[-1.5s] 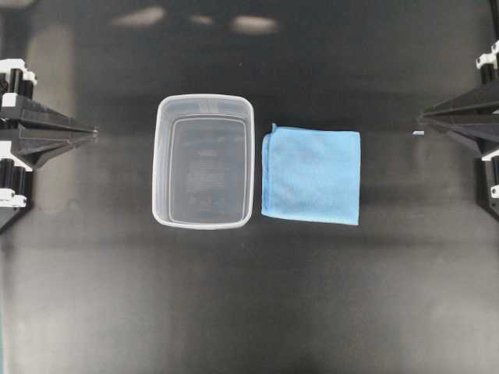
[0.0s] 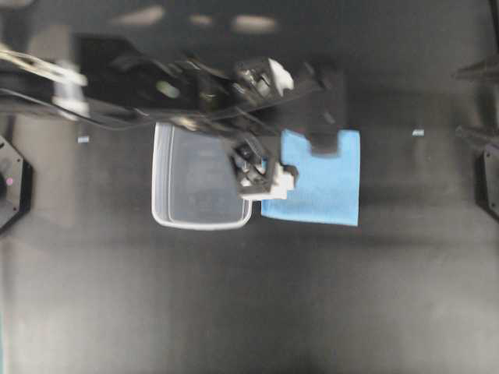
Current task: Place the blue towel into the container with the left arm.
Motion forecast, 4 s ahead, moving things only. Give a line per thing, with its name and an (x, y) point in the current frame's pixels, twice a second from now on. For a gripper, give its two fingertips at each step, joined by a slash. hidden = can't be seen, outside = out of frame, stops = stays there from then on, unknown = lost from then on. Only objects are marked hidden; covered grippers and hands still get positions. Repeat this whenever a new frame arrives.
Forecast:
blue towel: (311, 175) (311, 175) (310, 178) (327, 163) (241, 146) (211, 155) (207, 168) (206, 174) (206, 174)
robot's left gripper: (296, 116)/(298, 176) (314, 151)/(312, 199) (314, 177)/(312, 199) (331, 162)/(331, 170) (237, 138)/(237, 147) (205, 149)/(204, 158) (200, 125)/(198, 179) (152, 97)/(153, 159) (86, 96)/(82, 160)

